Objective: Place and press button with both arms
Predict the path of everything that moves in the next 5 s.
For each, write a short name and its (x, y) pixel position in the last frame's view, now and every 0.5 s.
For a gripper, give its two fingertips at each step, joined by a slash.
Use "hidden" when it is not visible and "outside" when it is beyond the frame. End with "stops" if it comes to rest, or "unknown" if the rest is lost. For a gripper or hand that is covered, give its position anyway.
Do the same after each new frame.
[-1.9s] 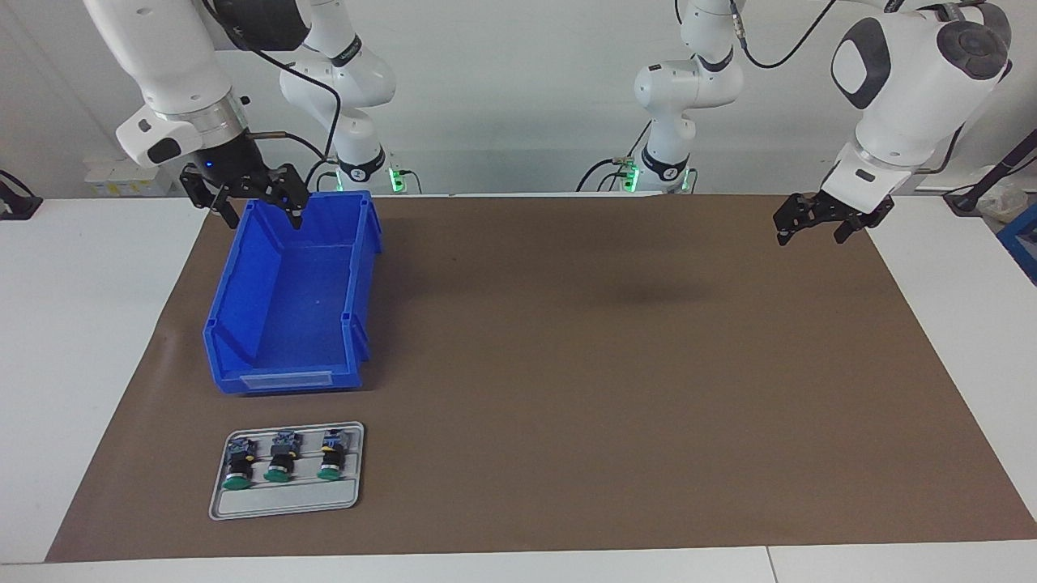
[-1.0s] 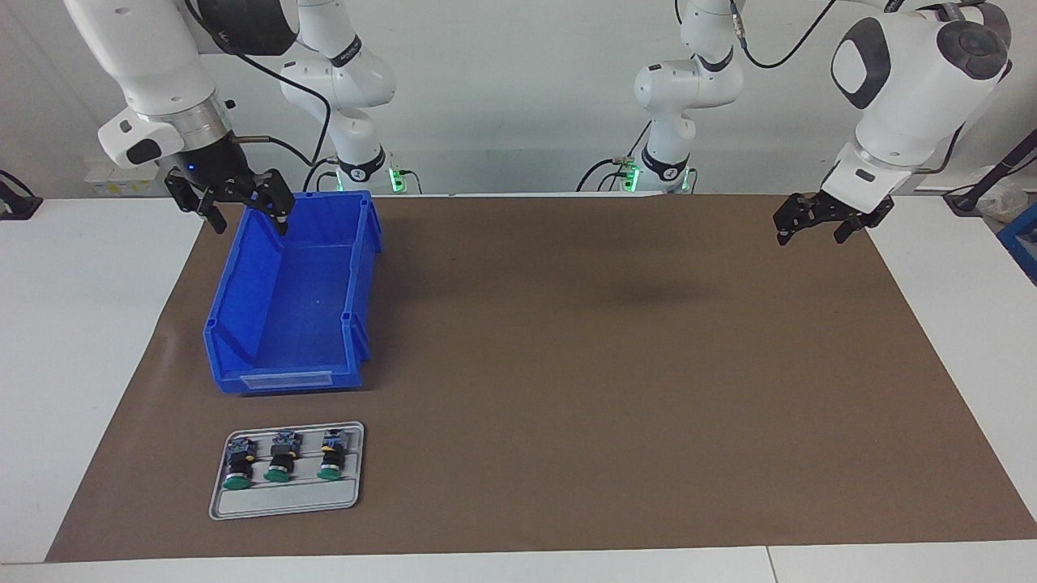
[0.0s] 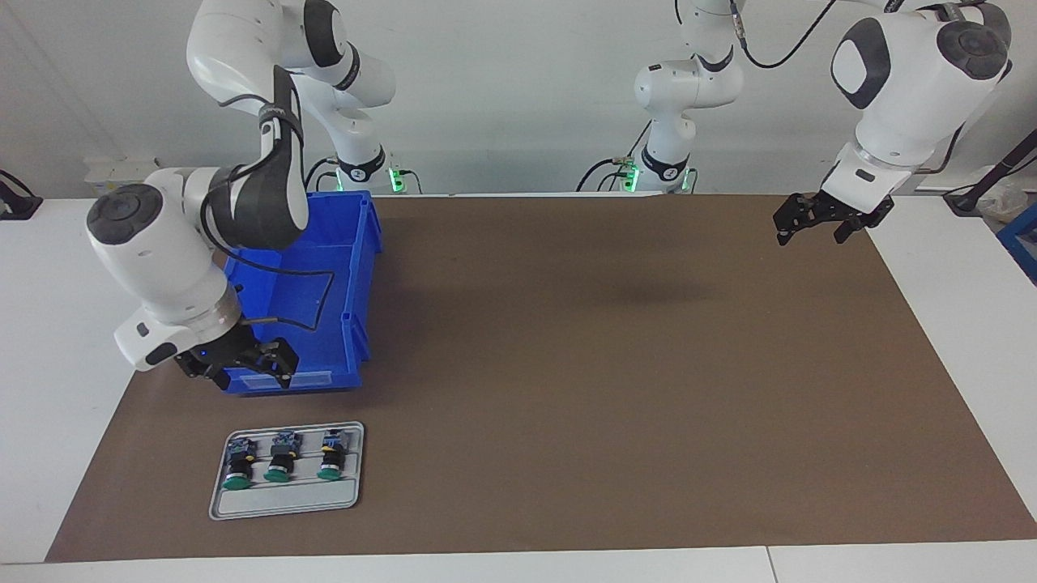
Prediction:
green-capped push button: (282, 457) (282, 457) (282, 457) (281, 457) (266, 454) (307, 431) (401, 397) (493, 355) (536, 332) (551, 327) (549, 325)
robot's left gripper: (786, 240)/(839, 237) (786, 240)/(839, 237) (786, 240)/(839, 237) (786, 240)/(839, 237) (786, 240)/(839, 237) (786, 240)/(839, 237) (786, 240)/(839, 237) (786, 240)/(839, 237) (785, 240)/(839, 237) (772, 246)/(825, 247) (730, 252)/(783, 260)
robot's right gripper: (228, 383)/(284, 382) (241, 437)/(294, 435) (256, 454)/(306, 450) (264, 453)/(307, 450) (265, 452)/(287, 452) (298, 417)/(317, 425) (404, 390)/(416, 405) (499, 348)/(507, 364) (538, 327)/(545, 343) (551, 323)/(557, 338) (552, 319)/(558, 337)

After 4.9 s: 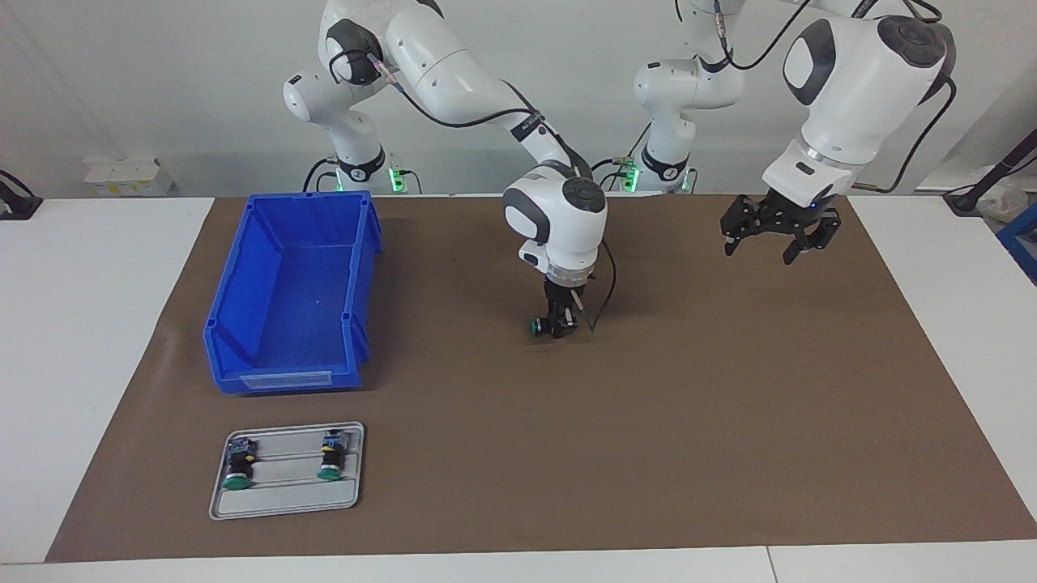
robot's left gripper: (734, 251)/(788, 258) (717, 260)/(767, 273) (688, 274)/(734, 297) (646, 286)/(685, 314) (596, 285)/(628, 316) (580, 296)/(600, 329) (558, 303)/(570, 337) (539, 308)/(548, 342) (535, 309)/(542, 341) (534, 313)/(540, 341) (534, 320)/(538, 339)
robot's right gripper: (552, 320)/(557, 336) (546, 308)/(552, 339) (494, 292)/(503, 325) (435, 288)/(454, 323) (341, 279)/(373, 308) (258, 268)/(309, 279) (233, 239)/(290, 245) stops

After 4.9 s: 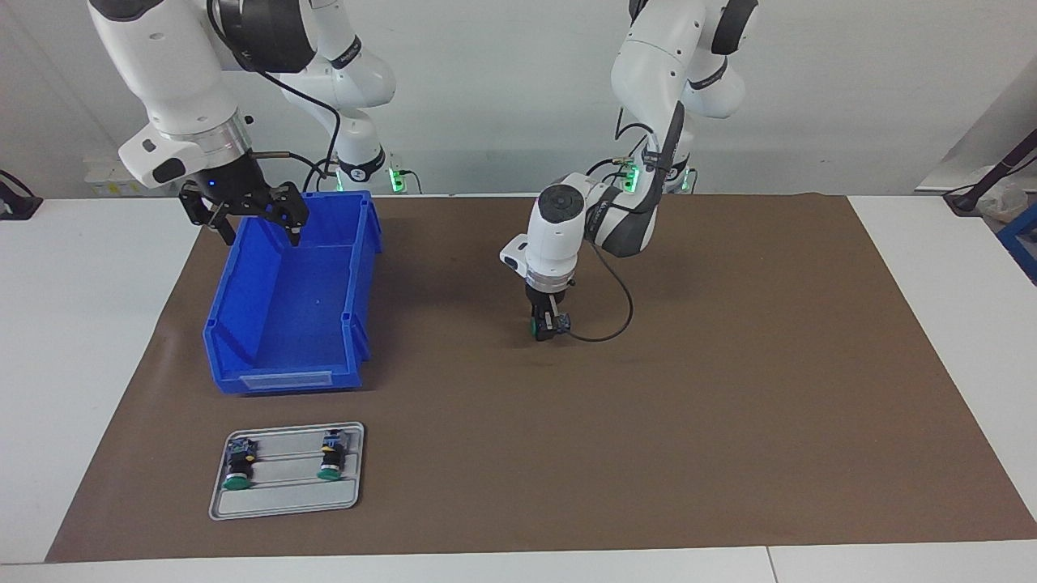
green-capped push button: (549, 325) (549, 329) (550, 333) (574, 348) (599, 364) (623, 374) (633, 374) (631, 370) (629, 368) (626, 365) (613, 362)
robot's left gripper: (534, 317)/(539, 339) (535, 326)/(538, 338) (535, 331)/(539, 344) (552, 347)/(559, 361) (585, 362)/(595, 377) (608, 372)/(619, 387) (624, 369)/(635, 384) (621, 365)/(632, 380) (616, 363)/(626, 379) (621, 359)/(631, 375) (593, 356)/(603, 371)

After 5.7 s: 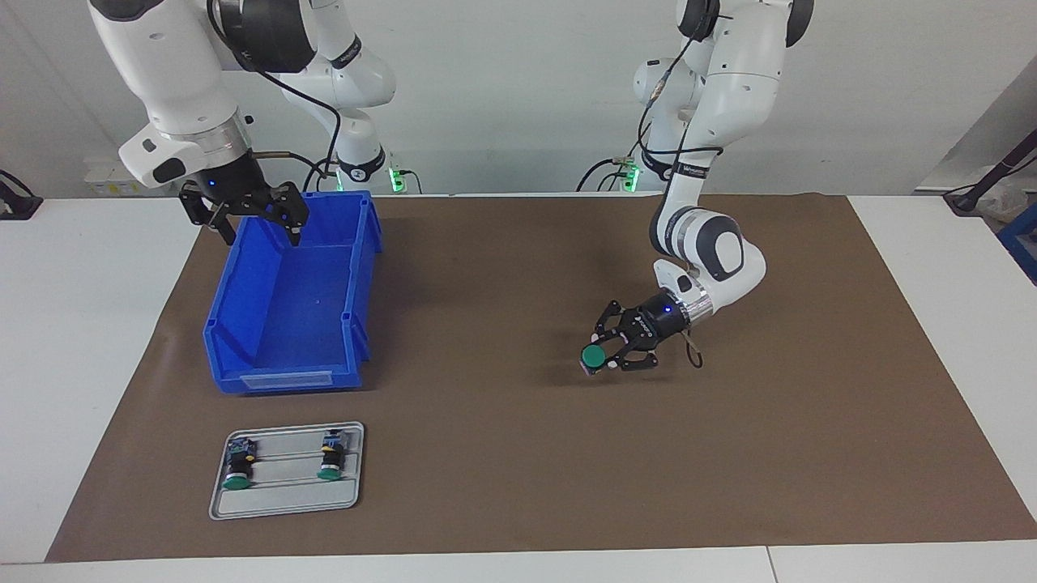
robot's left gripper: (586, 355)/(596, 370) (582, 366)/(591, 381) (573, 368)/(582, 382) (571, 367)/(580, 380) (571, 365)/(580, 380) (570, 361)/(584, 382) (569, 355)/(589, 386) (576, 354)/(602, 391) (597, 354)/(623, 392) (637, 352)/(662, 396) (670, 347)/(695, 393)

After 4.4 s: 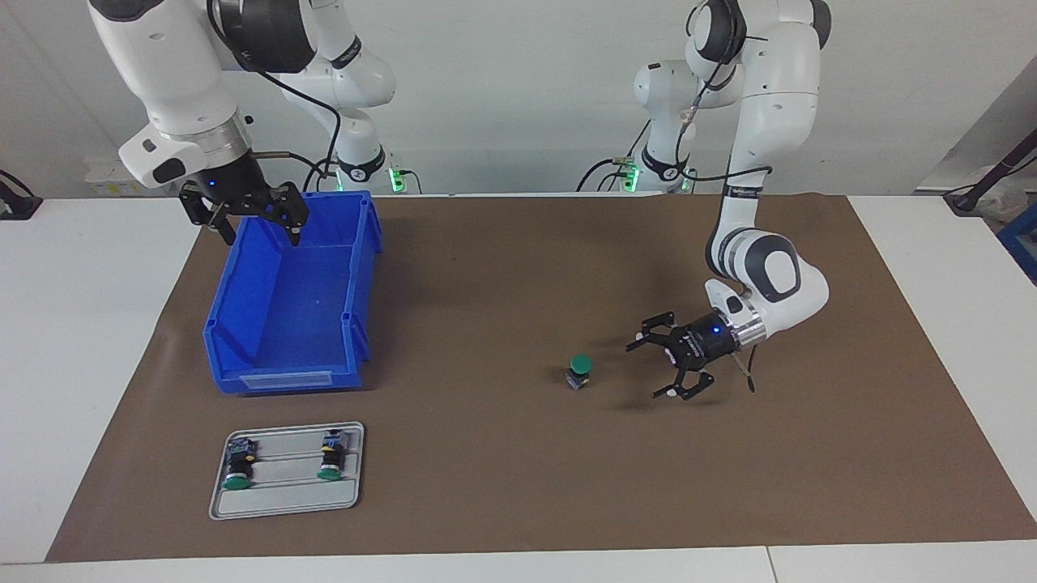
robot's left gripper: (630, 352)/(655, 396) (665, 348)/(690, 394) (686, 345)/(714, 389) (678, 328)/(712, 363) (676, 324)/(718, 344) (669, 325)/(713, 336) (648, 323)/(691, 330) (634, 329)/(642, 329) (614, 341)/(614, 341) (590, 356)/(591, 356) (590, 360)/(590, 360)

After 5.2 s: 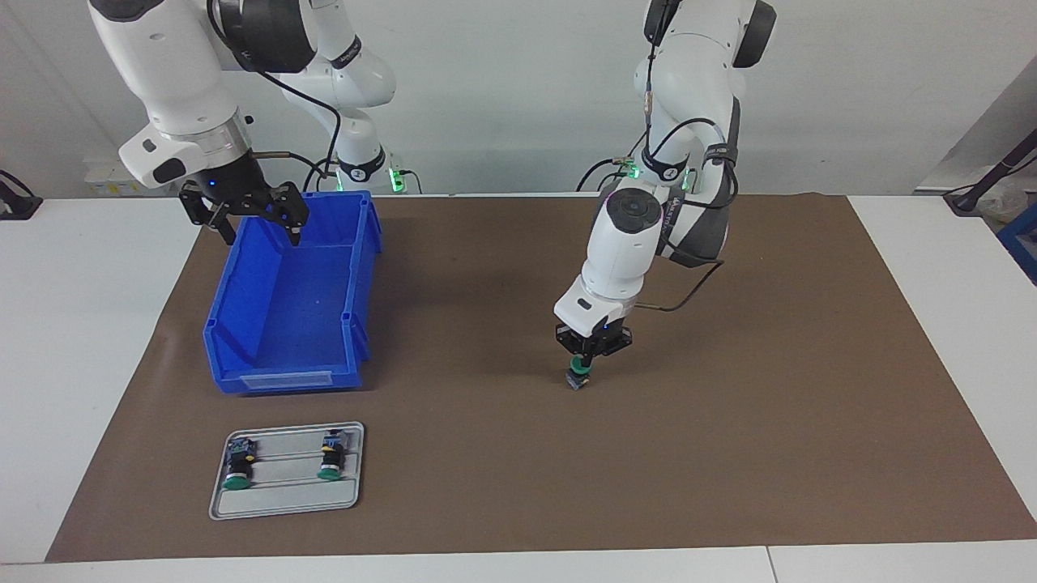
robot's left gripper: (585, 363)/(585, 363) (580, 364)/(580, 364) (579, 365)/(579, 365) (586, 360)/(586, 360) (663, 346)/(663, 346) (749, 312)/(753, 312) (746, 285)/(798, 287) (753, 278)/(810, 279) (765, 281)/(823, 282) (767, 282)/(825, 282) (777, 283)/(833, 282)
robot's right gripper: (234, 239)/(293, 240) (234, 239)/(293, 240) (234, 239)/(293, 240) (234, 239)/(293, 240) (234, 239)/(293, 240) (234, 236)/(294, 237) (266, 239)/(323, 243) (367, 253)/(418, 261) (453, 271)/(499, 284) (507, 305)/(550, 319) (543, 325)/(584, 339)

